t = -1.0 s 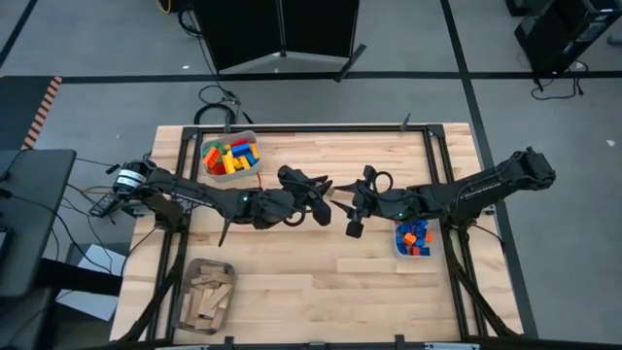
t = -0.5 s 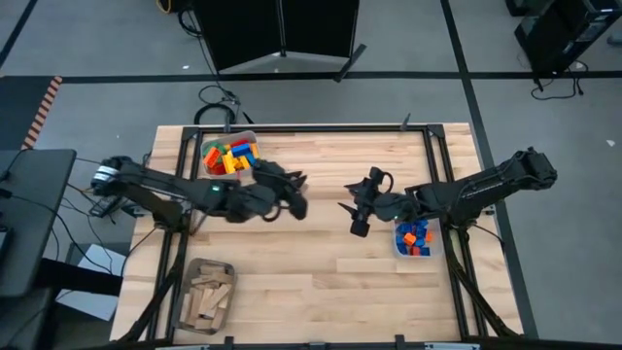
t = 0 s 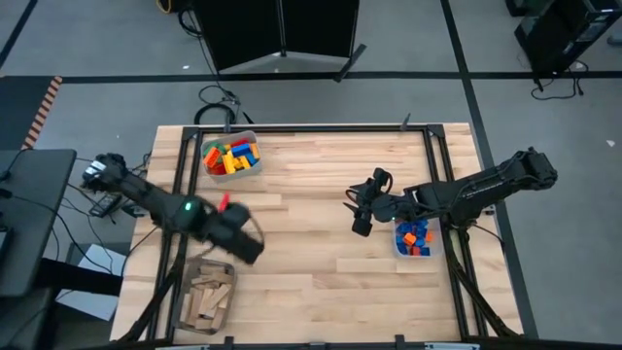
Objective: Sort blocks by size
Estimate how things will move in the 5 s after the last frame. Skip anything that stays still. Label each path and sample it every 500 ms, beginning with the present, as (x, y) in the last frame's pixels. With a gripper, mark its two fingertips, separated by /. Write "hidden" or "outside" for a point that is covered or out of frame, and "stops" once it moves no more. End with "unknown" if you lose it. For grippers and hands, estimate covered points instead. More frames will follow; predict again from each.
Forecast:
robot's left gripper: (249, 237)/(252, 239) (215, 278)/(219, 280) (208, 278)/(213, 281) (202, 271)/(205, 276) (208, 236)/(211, 242) (244, 212)/(245, 219) (250, 190)/(251, 196) (240, 203)/(240, 209) stops
robot's right gripper: (344, 203)/(350, 187) (343, 201)/(349, 186) (337, 194)/(345, 181) (332, 192)/(341, 179) (330, 201)/(337, 187) (330, 214)/(335, 199) (330, 216)/(335, 201) (330, 216)/(335, 201) (329, 216)/(334, 202) (329, 213)/(334, 197) (341, 219)/(344, 202)

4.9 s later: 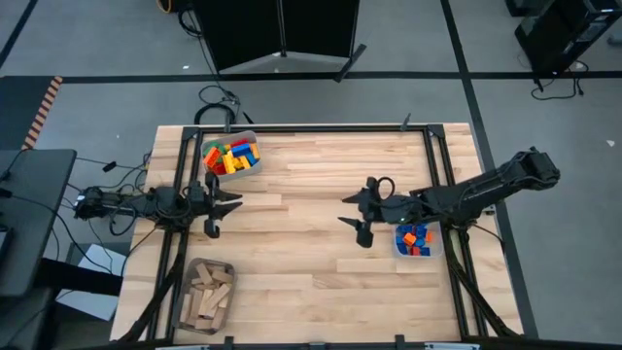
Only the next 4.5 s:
robot's right gripper: (337, 216)/(341, 199) (369, 210)/(368, 195) (382, 202)/(381, 188) (389, 209)/(388, 195) (390, 215)/(388, 200) (387, 215)/(387, 198) (382, 218)/(381, 202) stops

